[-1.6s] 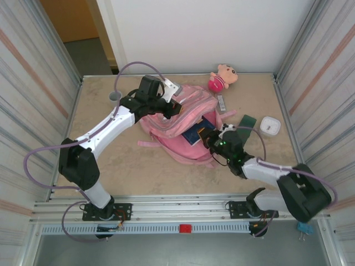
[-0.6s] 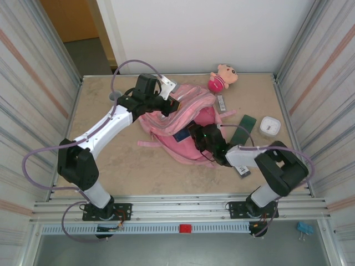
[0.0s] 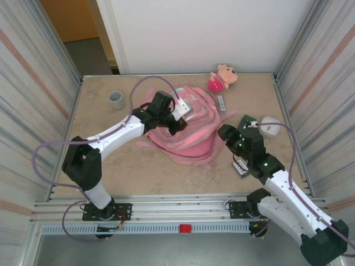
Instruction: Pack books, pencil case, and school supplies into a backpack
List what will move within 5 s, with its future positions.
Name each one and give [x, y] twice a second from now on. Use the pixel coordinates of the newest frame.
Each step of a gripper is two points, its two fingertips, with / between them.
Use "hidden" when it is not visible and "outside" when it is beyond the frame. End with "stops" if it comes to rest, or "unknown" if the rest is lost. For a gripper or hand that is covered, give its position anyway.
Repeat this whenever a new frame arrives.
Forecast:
pink backpack: [183, 125] [182, 124] [181, 124] [178, 120] [180, 116] [181, 115] [181, 115] [181, 115] [181, 119] [180, 126] [180, 127]
robot's left gripper: [187, 123]/[188, 124] [187, 128]/[194, 139] [149, 117]/[161, 121] [139, 131]/[151, 131] [139, 132]/[150, 132] [147, 135]/[154, 136] [157, 135]/[157, 135] [172, 142]/[172, 142] [178, 134]/[182, 144] [159, 128]/[165, 148] [168, 144]/[168, 144]
robot's right gripper: [220, 128]/[226, 135] [208, 136]/[223, 136] [184, 157]/[190, 139] [186, 155]/[187, 147] [189, 135]/[189, 134] [189, 130]/[189, 129] [191, 126]/[191, 125] [192, 126]/[192, 125] [192, 134]/[193, 133] [195, 145]/[195, 144] [198, 143]/[199, 142]

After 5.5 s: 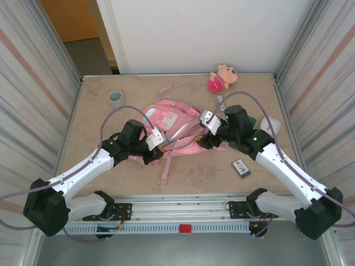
pink backpack: [174, 130] [174, 130] [174, 130] [174, 130] [174, 130] [174, 130] [170, 131] [166, 132] [164, 133] [161, 135] [156, 137]
robot's left gripper: [165, 151]/[166, 152] [169, 151]/[169, 151] [170, 148]/[170, 149] [171, 147]/[171, 147] [170, 146]/[171, 146] [170, 146]/[170, 147] [166, 149]/[166, 150] [167, 148]/[171, 162] [181, 148]/[181, 150] [166, 147]/[167, 153] [179, 147]/[182, 159]
robot's right gripper: [196, 137]/[203, 123] [177, 145]/[186, 142] [170, 146]/[177, 146] [173, 143]/[176, 143] [175, 142]/[177, 142] [185, 138]/[187, 138] [202, 135]/[202, 135] [192, 146]/[192, 146] [189, 147]/[190, 147] [198, 143]/[198, 143] [187, 153]/[188, 153]

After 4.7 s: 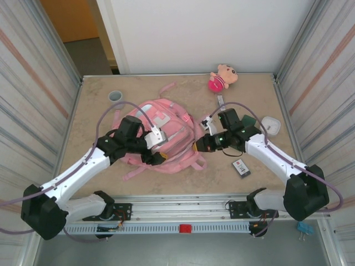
pink backpack: [159, 136] [154, 138] [152, 140] [149, 141] [148, 141] [148, 141] [149, 142] [150, 144] [150, 146] [149, 147] [147, 148]
robot's left gripper: [163, 142]/[167, 157] [181, 153]/[182, 155] [175, 153]/[175, 153] [164, 162]/[164, 162] [163, 162]/[163, 163] [163, 161]/[163, 162] [163, 146]/[168, 161] [174, 152]/[175, 155] [169, 155]/[169, 155] [162, 157]/[162, 157] [159, 139]/[165, 156]
robot's right gripper: [193, 148]/[193, 148] [191, 151]/[191, 151] [197, 142]/[197, 142] [192, 143]/[196, 143] [177, 156]/[184, 153] [185, 152]/[185, 152] [184, 151]/[185, 151] [187, 150]/[187, 150] [197, 140]/[198, 139] [195, 131]/[195, 131] [188, 131]/[188, 131]

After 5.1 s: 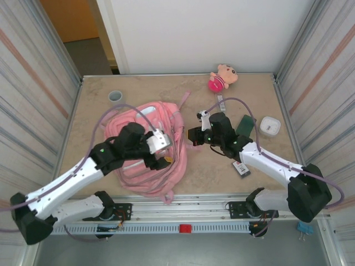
pink backpack: [146, 148] [148, 149] [150, 150] [151, 151] [153, 151] [153, 149] [154, 144] [156, 140] [156, 140] [155, 140] [158, 137]
robot's left gripper: [164, 140]/[171, 158] [170, 140]/[180, 153] [177, 150]/[177, 151] [176, 156]/[176, 156] [149, 134]/[163, 143] [132, 148]/[147, 146] [135, 132]/[150, 130] [144, 123]/[154, 137] [153, 145]/[154, 162] [154, 149]/[155, 160] [152, 143]/[153, 144]
robot's right gripper: [187, 131]/[188, 131] [187, 135]/[187, 135] [190, 133]/[191, 133] [192, 129]/[193, 129] [194, 125]/[204, 125] [179, 150]/[188, 151] [177, 145]/[186, 147] [178, 132]/[186, 131] [179, 138]/[187, 137] [181, 138]/[189, 136] [191, 130]/[199, 129]

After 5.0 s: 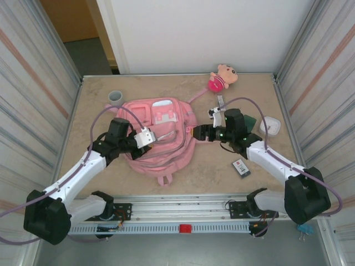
robot's left gripper: [152, 143]/[153, 144] [154, 144]/[154, 144] [152, 146]/[152, 147] [150, 144]/[150, 145] [149, 144]/[149, 144] [149, 144]/[149, 144] [149, 143]/[149, 144] [148, 143]/[148, 143] [147, 137]/[148, 138] [149, 135]/[150, 135] [150, 132]/[151, 133]
robot's right gripper: [191, 130]/[199, 129] [187, 124]/[194, 122] [181, 125]/[186, 123] [183, 126]/[186, 124] [186, 128]/[188, 127] [185, 129]/[187, 128] [185, 129]/[187, 129] [188, 126]/[189, 126] [187, 130]/[188, 130] [187, 137]/[187, 137] [186, 138]/[188, 138]

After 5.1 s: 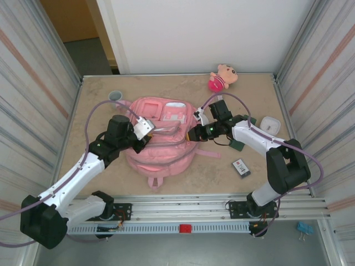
robot's left gripper: [150, 132]/[151, 133] [150, 130]/[150, 131] [150, 130]/[151, 130] [150, 130]/[151, 130] [150, 129]/[151, 130] [151, 128]/[151, 128] [154, 127]/[155, 128] [156, 132]/[156, 133] [152, 126]/[157, 132] [158, 142]/[166, 145] [159, 151]/[169, 152]
robot's right gripper: [186, 138]/[187, 138] [184, 138]/[184, 138] [190, 134]/[195, 134] [189, 135]/[193, 134] [189, 132]/[190, 132] [182, 137]/[183, 137] [180, 137]/[184, 138] [185, 126]/[189, 132] [178, 129]/[178, 130] [171, 131]/[171, 132] [168, 131]/[168, 131]

